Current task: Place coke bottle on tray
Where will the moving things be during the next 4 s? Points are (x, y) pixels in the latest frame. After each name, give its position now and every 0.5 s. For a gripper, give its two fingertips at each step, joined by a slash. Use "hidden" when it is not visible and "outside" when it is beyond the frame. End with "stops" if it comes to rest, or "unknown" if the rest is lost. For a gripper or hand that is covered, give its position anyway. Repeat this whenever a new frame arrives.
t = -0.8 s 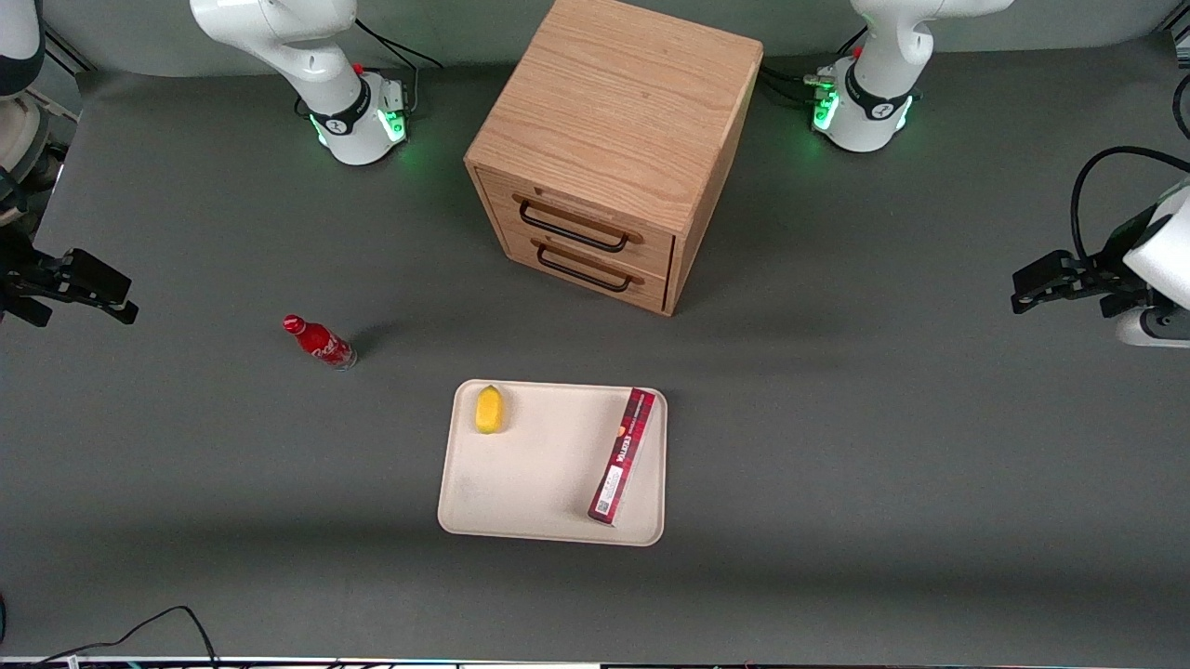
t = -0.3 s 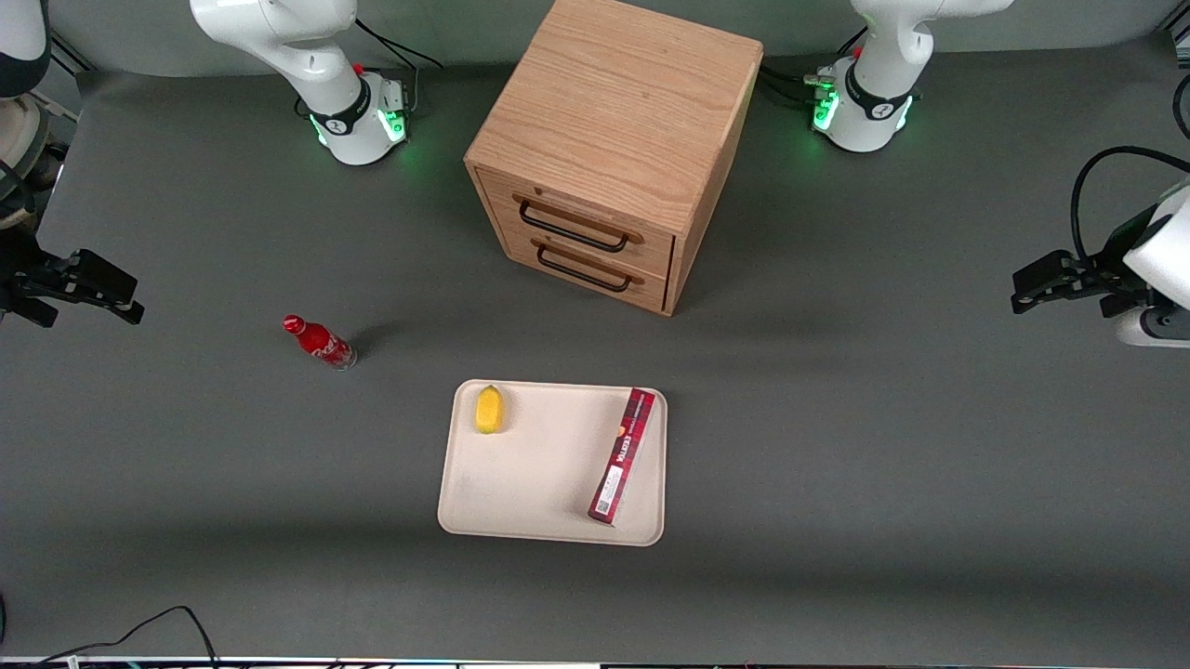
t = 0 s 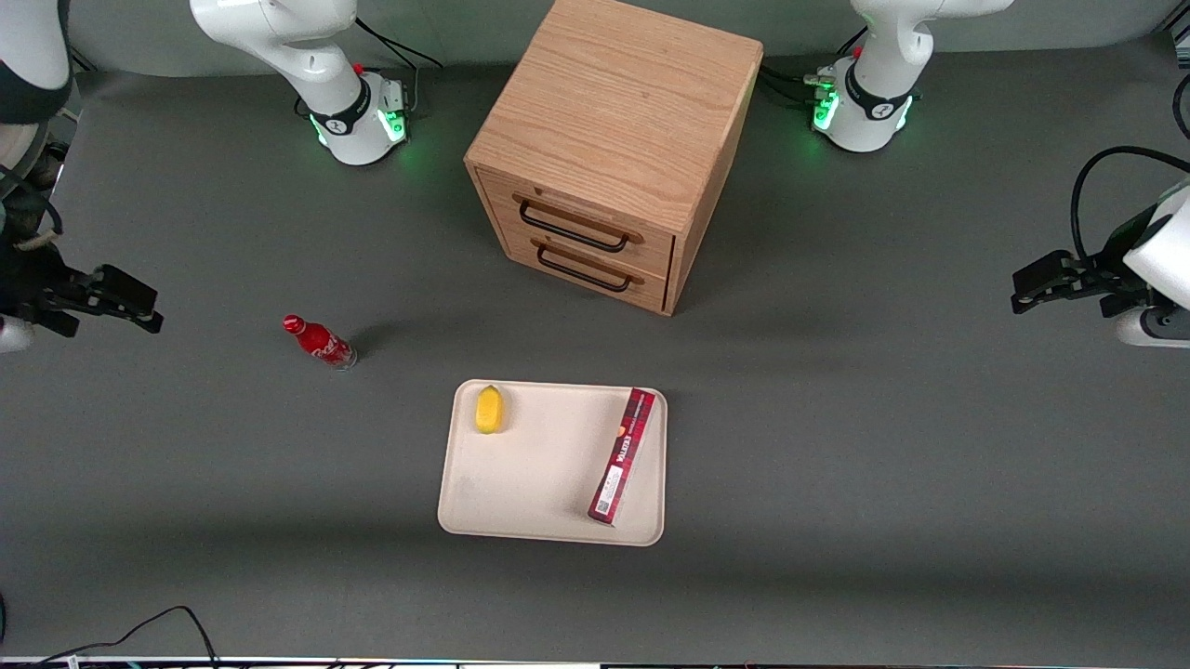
red coke bottle: (320, 342) (320, 342) (320, 342) (320, 342) (342, 364) (378, 400) (416, 440) (449, 487) (452, 494)
left gripper: (156, 295)/(162, 325) (259, 349)/(259, 373) (309, 345)/(307, 365) (317, 319)/(312, 340) (341, 329)/(336, 352) (376, 363)/(370, 387) (413, 402)/(408, 426) (453, 455)/(449, 477) (449, 449)/(447, 473)

